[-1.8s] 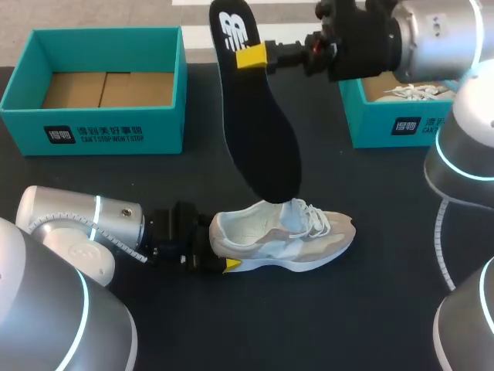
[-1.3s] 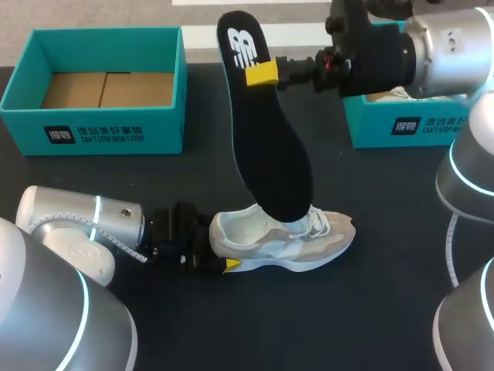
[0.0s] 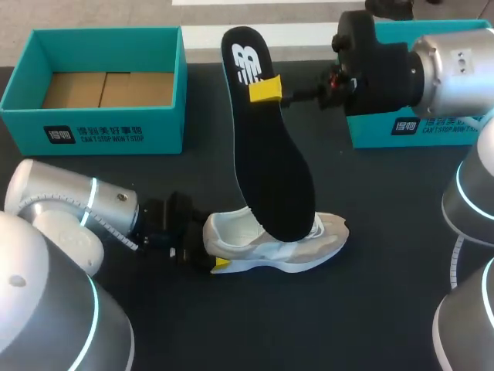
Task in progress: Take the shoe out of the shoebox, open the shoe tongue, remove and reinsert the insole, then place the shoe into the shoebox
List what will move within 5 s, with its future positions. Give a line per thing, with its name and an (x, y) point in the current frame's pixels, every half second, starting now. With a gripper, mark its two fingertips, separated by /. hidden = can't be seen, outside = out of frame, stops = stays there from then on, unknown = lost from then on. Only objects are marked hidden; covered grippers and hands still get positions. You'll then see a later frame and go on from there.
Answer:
white and beige sneaker: (275, 239) (275, 239) (275, 239) (275, 239) (275, 239) (275, 239) (275, 239) (275, 239) (275, 239) (272, 235) (258, 226)
robot's left gripper: (225, 232)/(228, 265) (222, 228)/(225, 261) (219, 221)/(225, 254) (226, 211)/(231, 246) (225, 202)/(226, 236) (221, 203)/(223, 237) (224, 200)/(229, 233) (252, 199)/(255, 229) (258, 219)/(259, 228) (259, 221)/(258, 223) (245, 207)/(244, 208)

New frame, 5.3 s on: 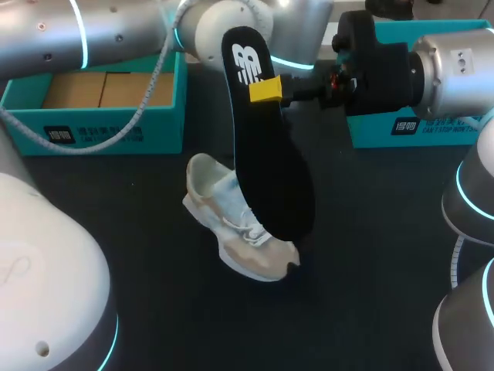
white and beige sneaker: (242, 219) (241, 216) (247, 217) (261, 226) (263, 229) stops
black and blue insole: (266, 139) (266, 139) (266, 139) (266, 139) (266, 139) (266, 139) (267, 138) (276, 131) (307, 120) (309, 122) (328, 105)
robot's left gripper: (240, 204)/(238, 204) (247, 207)/(245, 207) (258, 207)/(256, 206) (270, 210)/(268, 210) (275, 221)/(268, 219) (300, 193)/(264, 188) (292, 146)/(249, 149) (261, 117)/(219, 128) (241, 101)/(205, 121) (237, 102)/(207, 127) (226, 99)/(212, 132)
robot's right gripper: (249, 98)/(249, 99) (249, 98)/(249, 99) (249, 98)/(249, 99) (249, 98)/(249, 99) (249, 98)/(249, 99) (249, 98)/(249, 99) (249, 98)/(249, 99) (260, 82)/(260, 83) (301, 75)/(301, 76) (304, 76)/(304, 77) (328, 65)/(328, 66)

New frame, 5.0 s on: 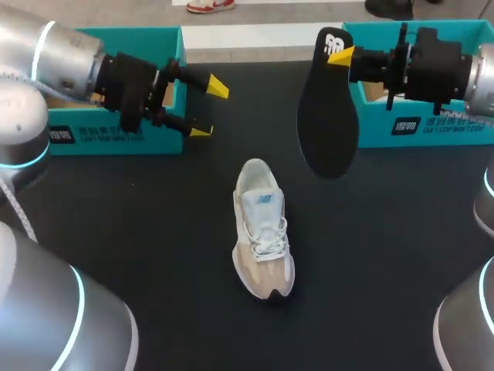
black and blue insole: (328, 105) (310, 109) (276, 110) (266, 114) (271, 115) (259, 116) (241, 117) (231, 117) (229, 120) stops
robot's left gripper: (226, 99)/(212, 132) (230, 96)/(225, 131) (264, 97)/(264, 129) (278, 103)/(278, 124) (273, 110)/(273, 123) (271, 118)/(271, 120) (238, 115)/(238, 118) (230, 117)/(230, 120) (233, 117)/(233, 120) (228, 125)/(227, 129) (229, 122)/(228, 125)
robot's right gripper: (328, 65)/(328, 66) (307, 72)/(307, 73) (276, 74)/(276, 76) (266, 79)/(266, 81) (273, 80)/(273, 82) (271, 77)/(271, 86) (292, 74)/(293, 110) (314, 74)/(314, 111) stops

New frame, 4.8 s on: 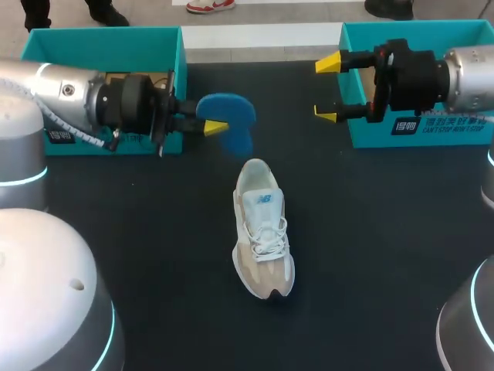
black and blue insole: (229, 123) (228, 120) (227, 121) (226, 122) (231, 130) (238, 134) (244, 137) stops
robot's left gripper: (229, 123)/(228, 127) (228, 120)/(227, 123) (226, 109)/(225, 110) (225, 108)/(224, 107) (229, 113)/(229, 111) (237, 119)/(236, 117) (242, 118)/(242, 116) stops
robot's right gripper: (315, 74)/(314, 112) (315, 74)/(314, 112) (315, 74)/(314, 112) (315, 74)/(314, 112) (312, 78)/(314, 114) (273, 79)/(294, 112) (253, 76)/(290, 107) (244, 82)/(291, 100) (217, 98)/(267, 104) (213, 107)/(265, 105) (210, 104)/(262, 102)

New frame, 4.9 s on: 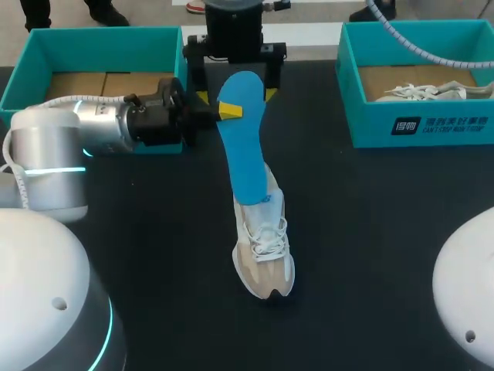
black and blue insole: (243, 136) (243, 136) (243, 136) (243, 136) (243, 136) (242, 132) (238, 113) (232, 87) (230, 80) (228, 81) (227, 85)
robot's left gripper: (242, 117)/(241, 115) (242, 117)/(241, 115) (242, 117)/(241, 115) (242, 117)/(241, 115) (242, 117)/(241, 115) (242, 117)/(241, 115) (231, 93)/(230, 91) (231, 81)/(230, 81) (231, 80)/(230, 81) (227, 87)/(227, 89) (227, 89)/(227, 92)
robot's right gripper: (210, 104)/(262, 102) (218, 91)/(270, 95) (258, 90)/(305, 102) (272, 95)/(307, 115) (286, 98)/(304, 125) (295, 100)/(301, 129) stops

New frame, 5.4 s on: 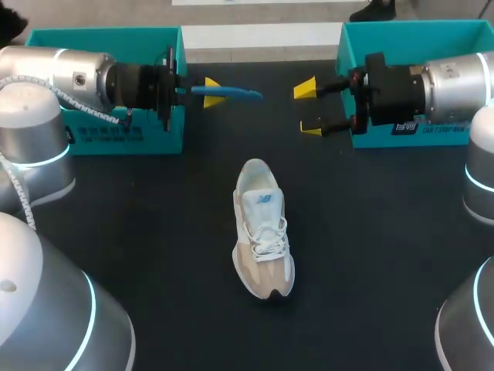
black and blue insole: (226, 93) (228, 104) (247, 99) (262, 99) (267, 97) (267, 98) (270, 89) (264, 80) (265, 83) (262, 100) (255, 110)
robot's left gripper: (226, 96)/(226, 99) (229, 107)/(229, 110) (247, 106)/(247, 108) (265, 108)/(265, 110) (268, 105)/(268, 107) (266, 106)/(267, 109) (234, 93)/(235, 128) (212, 108)/(208, 152) (212, 114)/(204, 157) (208, 147)/(199, 185) (212, 168)/(203, 205)
robot's right gripper: (294, 99)/(300, 128) (290, 101)/(296, 129) (266, 99)/(272, 126) (257, 113)/(259, 124) (261, 116)/(262, 122) (262, 119)/(262, 121) (266, 114)/(266, 114) (259, 109)/(260, 109) (260, 113)/(261, 113) (262, 135)/(262, 134) (253, 150)/(253, 150)

